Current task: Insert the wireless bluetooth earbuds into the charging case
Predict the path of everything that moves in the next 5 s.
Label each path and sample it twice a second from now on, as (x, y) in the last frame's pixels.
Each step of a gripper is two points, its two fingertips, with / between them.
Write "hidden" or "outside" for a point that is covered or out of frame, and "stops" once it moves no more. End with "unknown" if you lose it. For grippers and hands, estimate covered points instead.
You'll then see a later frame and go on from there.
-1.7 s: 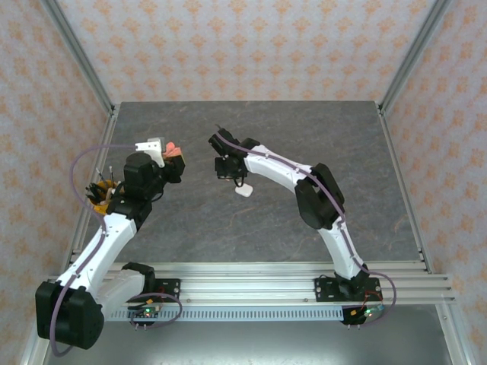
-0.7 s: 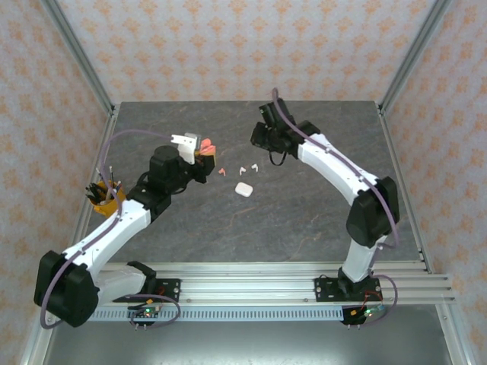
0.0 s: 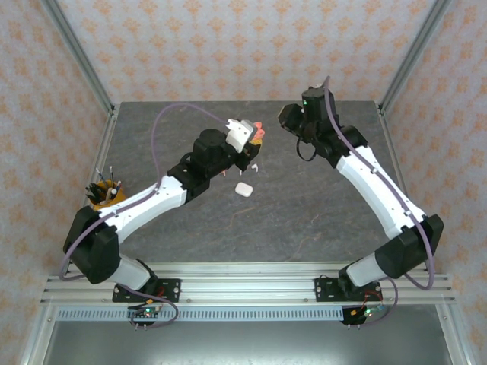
pink charging case: (258, 132) (262, 120) (264, 113) (263, 109) hidden hidden hidden hidden hidden hidden hidden
robot's left gripper: (255, 136)/(259, 140) (258, 125)/(264, 128) (262, 117)/(267, 120) (263, 113)/(269, 116) (263, 112)/(269, 115) (261, 112)/(267, 114) (263, 112)/(268, 115) (264, 112)/(269, 115) (264, 115)/(269, 118) (266, 117)/(270, 121) (266, 119)/(271, 122)
robot's right gripper: (284, 114)/(289, 116) (288, 104)/(292, 107) (282, 99)/(285, 103) (269, 100)/(272, 104) (266, 100)/(269, 104) (263, 100)/(265, 104) (262, 101)/(265, 105) (259, 99)/(262, 103) (258, 104)/(261, 107) (259, 107)/(263, 110) (260, 108)/(266, 112)

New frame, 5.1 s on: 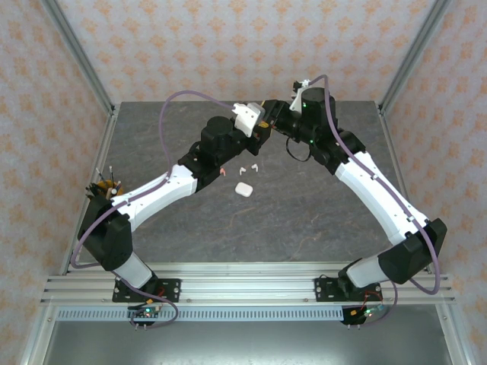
pink charging case: hidden hidden hidden hidden hidden (267, 115) (261, 125) (255, 135) (261, 140) stops
pink earbud: hidden hidden hidden hidden hidden (271, 115) (265, 126) (260, 136) (266, 141) stops
robot's left gripper: (266, 119)/(271, 122) (266, 119)/(271, 122) (264, 120)/(269, 124) (264, 120)/(269, 123) (266, 121)/(271, 124) (265, 118)/(270, 122) (260, 139)/(264, 143) (256, 139)/(260, 143) (263, 146)/(266, 150) (266, 142)/(269, 147) (267, 144)/(270, 149)
robot's right gripper: (260, 108)/(266, 112) (260, 109)/(265, 112) (259, 109)/(266, 113) (260, 107)/(270, 113) (264, 107)/(274, 113) (284, 101)/(294, 109) (290, 113)/(301, 121) (287, 129)/(299, 136) (275, 140)/(285, 146) (271, 141)/(281, 147) (269, 135)/(279, 141)

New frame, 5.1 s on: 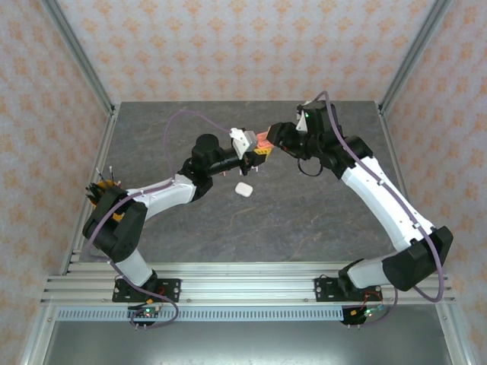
pink charging case: (264, 141) (265, 141) (266, 141) (266, 141) (266, 141) (266, 141) (250, 140) (213, 129) (197, 125) (189, 123) (188, 122)
pink earbud: (269, 142) (269, 142) (270, 144) (270, 143) (270, 143) (270, 143) (255, 141) (218, 129) (202, 125) (194, 123) (193, 122)
robot's left gripper: (268, 143)/(270, 148) (269, 143)/(272, 148) (270, 145)/(273, 149) (271, 145)/(273, 150) (271, 143)/(274, 148) (271, 143)/(274, 148) (252, 143)/(255, 148) (216, 133)/(220, 137) (196, 128)/(201, 131) (190, 127)/(196, 129) (190, 127)/(196, 130)
robot's right gripper: (269, 135)/(279, 141) (268, 135)/(278, 140) (265, 134)/(275, 140) (261, 132)/(270, 137) (260, 130)/(269, 136) (261, 130)/(270, 136) (291, 118)/(301, 126) (257, 143)/(269, 148) (220, 158)/(232, 157) (217, 174)/(227, 169) (218, 174)/(229, 169)

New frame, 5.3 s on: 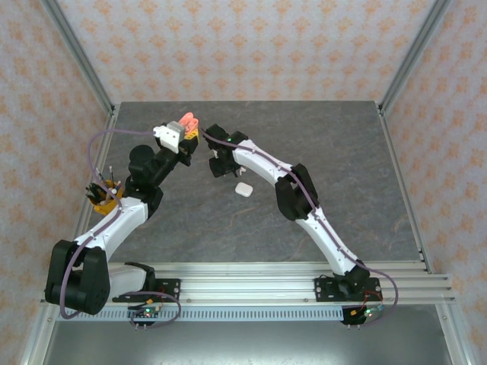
pink charging case: (188, 122) (188, 123) (189, 123) (189, 123) (189, 123) (189, 121) (194, 122) (216, 127) (232, 117) (238, 115) (239, 115)
pink earbud: (193, 122) (194, 123) (194, 123) (194, 123) (194, 123) (194, 121) (200, 122) (222, 127) (238, 118) (242, 117) hidden
robot's left gripper: (190, 127)/(196, 130) (191, 127)/(196, 130) (191, 127)/(196, 130) (191, 128)/(196, 130) (191, 127)/(196, 130) (191, 126)/(196, 129) (195, 125)/(200, 128) (218, 133)/(223, 137) (236, 121)/(240, 124) (242, 119)/(245, 122) (243, 120)/(246, 124)
robot's right gripper: (218, 173)/(228, 168) (218, 172)/(227, 168) (218, 172)/(227, 168) (219, 172)/(224, 169) (223, 174)/(228, 172) (230, 164)/(236, 162) (244, 144)/(250, 142) (247, 111)/(254, 110) (248, 96)/(256, 95) (243, 101)/(251, 99) (242, 101)/(249, 99)

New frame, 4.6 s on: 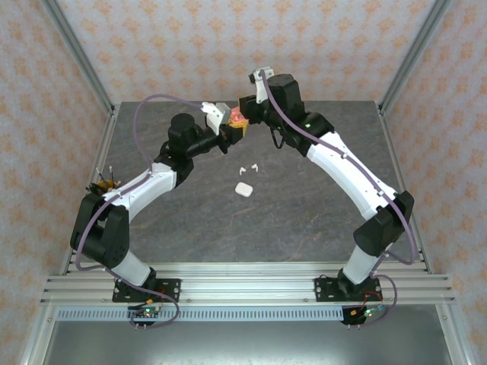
pink charging case: (238, 116) (239, 115) (239, 115) (239, 116) (239, 113) (239, 111) (240, 111) (242, 113) (243, 124) (240, 140) (239, 144)
pink earbud: hidden hidden hidden hidden hidden hidden hidden (270, 179) (278, 194) (280, 198) (280, 198)
pink earbud: (243, 117) hidden hidden hidden hidden hidden hidden hidden (249, 127) (246, 140) (245, 145)
robot's left gripper: (242, 120)/(246, 124) (243, 119)/(246, 123) (244, 119)/(247, 123) (244, 121)/(248, 124) (245, 118)/(248, 122) (245, 115)/(249, 119) (246, 115)/(249, 118) (249, 118)/(253, 121) (247, 128)/(250, 131) (241, 144)/(244, 148) (242, 151)/(245, 154)
robot's right gripper: (243, 100)/(250, 98) (242, 101)/(249, 99) (241, 104)/(248, 101) (243, 105)/(250, 103) (245, 106)/(252, 104) (245, 104)/(253, 102) (244, 102)/(257, 100) (243, 97)/(256, 95) (282, 110)/(295, 114) (291, 187)/(302, 193) (280, 193)/(290, 200)

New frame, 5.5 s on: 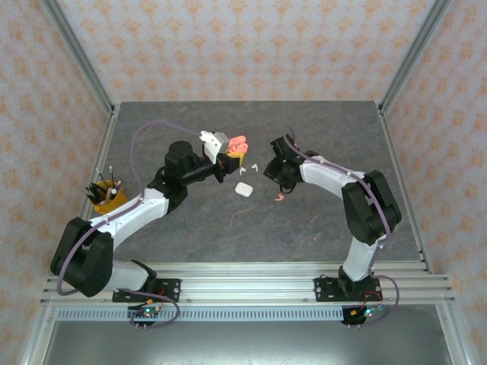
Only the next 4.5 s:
robot's right gripper: (270, 174)/(280, 181) (277, 185)/(289, 192) (277, 192)/(288, 199) (279, 195)/(286, 199) (274, 190)/(282, 191) (274, 192)/(286, 192) (275, 191)/(286, 192) stops

